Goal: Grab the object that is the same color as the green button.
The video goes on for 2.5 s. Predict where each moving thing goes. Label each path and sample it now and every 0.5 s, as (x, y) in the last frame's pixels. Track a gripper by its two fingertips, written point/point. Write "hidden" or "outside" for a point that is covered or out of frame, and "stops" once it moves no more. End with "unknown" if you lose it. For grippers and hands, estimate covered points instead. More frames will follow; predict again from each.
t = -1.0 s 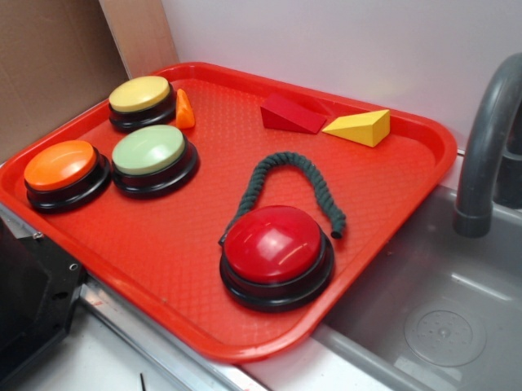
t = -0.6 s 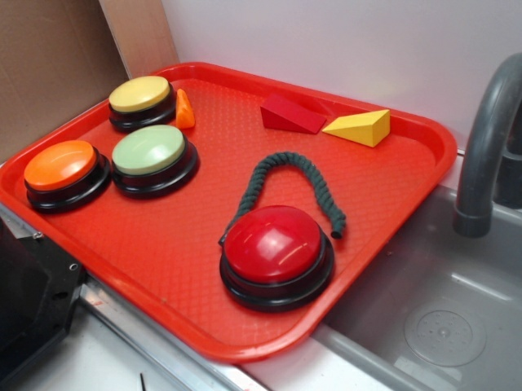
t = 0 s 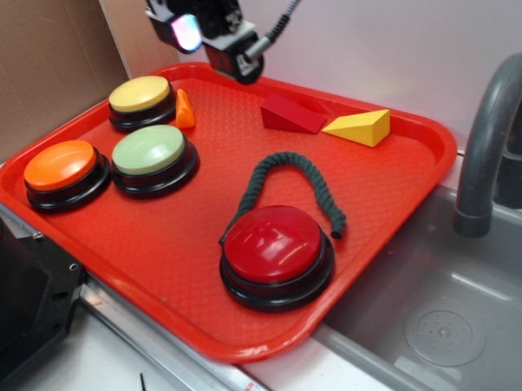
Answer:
dark green rope: (285, 189) (285, 189) (285, 189) (287, 201) (267, 186) (218, 142)
robot's right gripper: (198, 53)/(245, 76) (255, 93)/(283, 126) (283, 153)/(307, 191) (278, 165)/(297, 193) (270, 173)/(279, 186) (213, 107)/(222, 117)

